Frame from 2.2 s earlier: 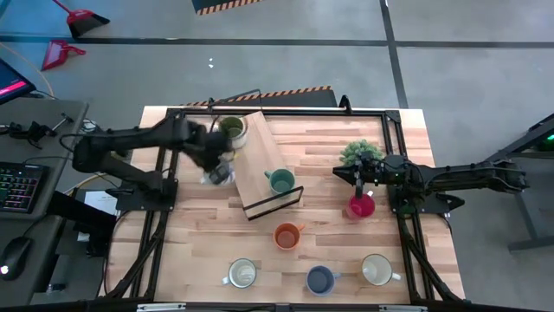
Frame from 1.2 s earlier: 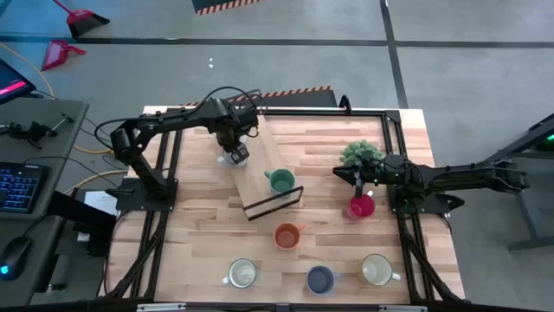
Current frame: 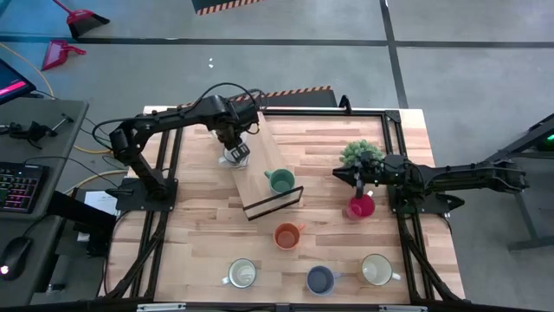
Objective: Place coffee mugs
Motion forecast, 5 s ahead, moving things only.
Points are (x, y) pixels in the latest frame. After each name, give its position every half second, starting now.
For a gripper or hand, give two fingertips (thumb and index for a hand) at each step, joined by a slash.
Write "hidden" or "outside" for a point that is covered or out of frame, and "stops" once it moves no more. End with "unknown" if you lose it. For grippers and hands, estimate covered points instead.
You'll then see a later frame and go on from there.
robot's left gripper: (230, 141)/(232, 144) (226, 136)/(228, 139) (231, 156)/(233, 158) (203, 176)/(204, 179) (197, 200)/(197, 203) (223, 228)/(224, 233) (234, 247)/(236, 253) (251, 252)/(252, 259) (209, 216)/(211, 222) (195, 205)/(194, 212) (206, 207)/(204, 212)
robot's right gripper: (332, 173)/(332, 171) (332, 174)/(332, 173) (332, 175)/(332, 173) (332, 175)/(332, 174) (332, 175)/(332, 173) (332, 176)/(332, 175) (332, 177)/(332, 175) (332, 178)/(332, 176) (353, 156)/(353, 153) (356, 149)/(356, 147) (339, 148)/(340, 146)

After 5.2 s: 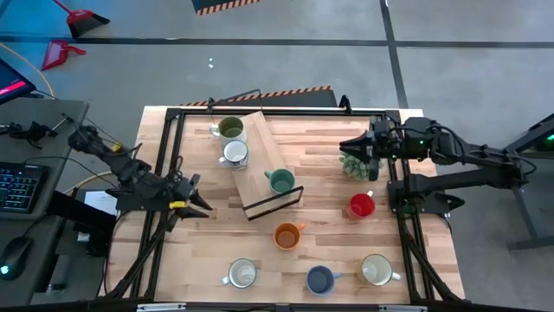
robot's left gripper: (213, 210)/(210, 216) (226, 197)/(225, 201) (229, 187)/(228, 190) (230, 184)/(229, 187) (228, 185)/(227, 188) (226, 182)/(226, 186) (226, 182)/(226, 185) (226, 182)/(226, 185) (226, 181)/(226, 185) (225, 176)/(225, 179) (227, 173)/(226, 175)
robot's right gripper: (339, 148)/(339, 145) (352, 158)/(353, 157) (367, 174)/(368, 173) (352, 167)/(353, 166) (368, 181)/(369, 179) (368, 181)/(369, 180) (366, 180)/(368, 178) (359, 194)/(360, 192) (345, 203)/(346, 202) (347, 168)/(349, 166) (343, 176)/(343, 174)

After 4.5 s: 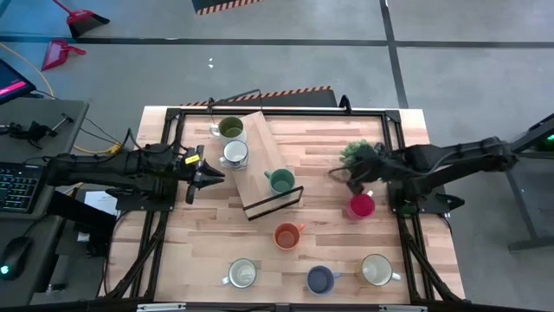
robot's left gripper: (225, 176)/(225, 179) (227, 173)/(226, 175) (231, 210)/(231, 213) (226, 250)/(228, 254) (232, 259)/(236, 264) (232, 247)/(239, 252) (230, 252)/(238, 258) (229, 261)/(236, 267) stops
robot's right gripper: (347, 168)/(349, 166) (343, 176)/(343, 174) (344, 183)/(344, 181) (345, 188)/(344, 186) (346, 191)/(346, 189) stops

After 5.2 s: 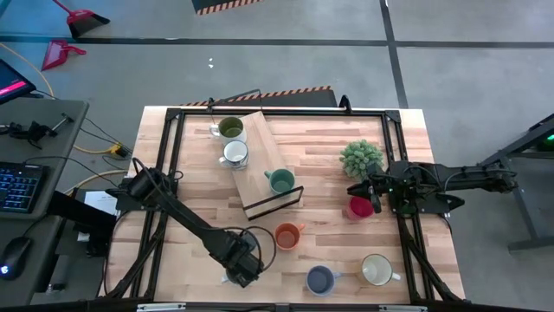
white patterned mug: (240, 272) (239, 269) (222, 242) (218, 202) (231, 174) (250, 146) (258, 122) (256, 115) stops
robot's left gripper: (233, 261)/(236, 264) (237, 259)/(237, 260) (221, 228)/(222, 229) (219, 191)/(220, 192) (227, 164)/(228, 165) (254, 136)/(255, 137) (253, 111)/(254, 112) stops

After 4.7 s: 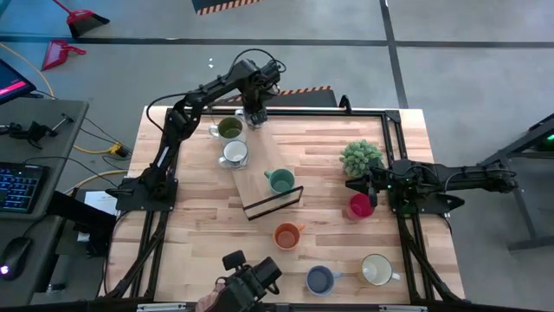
human hand: (214, 296)/(222, 283) (215, 294)/(222, 281) (215, 293)/(222, 279) (215, 293)/(222, 278) (215, 292)/(222, 276) (211, 294)/(217, 278) (202, 299)/(208, 285) outside outside outside outside
robot's left gripper: (250, 111)/(250, 111) (251, 110)/(251, 111) (252, 110)/(252, 111) (253, 112)/(254, 113) (251, 109)/(253, 113) (248, 102)/(251, 108) (246, 96)/(249, 102) (243, 97)/(247, 104) (255, 156)/(256, 165) (225, 202)/(226, 211) (207, 219)/(207, 226)
robot's right gripper: (345, 185)/(345, 183) (345, 185)/(345, 183) (345, 185)/(345, 183) (345, 185)/(345, 183) (345, 185)/(345, 183) (345, 185)/(345, 183) (345, 185)/(345, 183) (345, 184)/(345, 182) (345, 184)/(345, 182) (363, 174)/(362, 172) (364, 165)/(363, 162)

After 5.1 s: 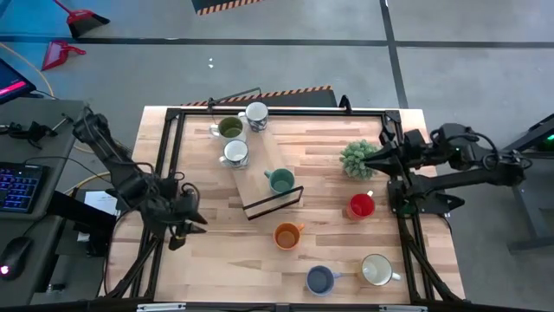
robot's left gripper: (208, 223)/(207, 230) (231, 236)/(227, 243) (242, 241)/(238, 248) (241, 242)/(237, 249) (241, 242)/(237, 249) (240, 243)/(237, 250) (240, 242)/(236, 249) (238, 245)/(234, 252) stops
robot's right gripper: (362, 163)/(361, 161) (363, 163)/(362, 160) (345, 169)/(345, 167) (327, 182)/(326, 180) (306, 193)/(305, 191) (294, 212)/(293, 209) (287, 223)/(286, 221) (285, 227)/(285, 224) (286, 227)/(286, 218) (287, 229)/(287, 221) (287, 231)/(287, 223)

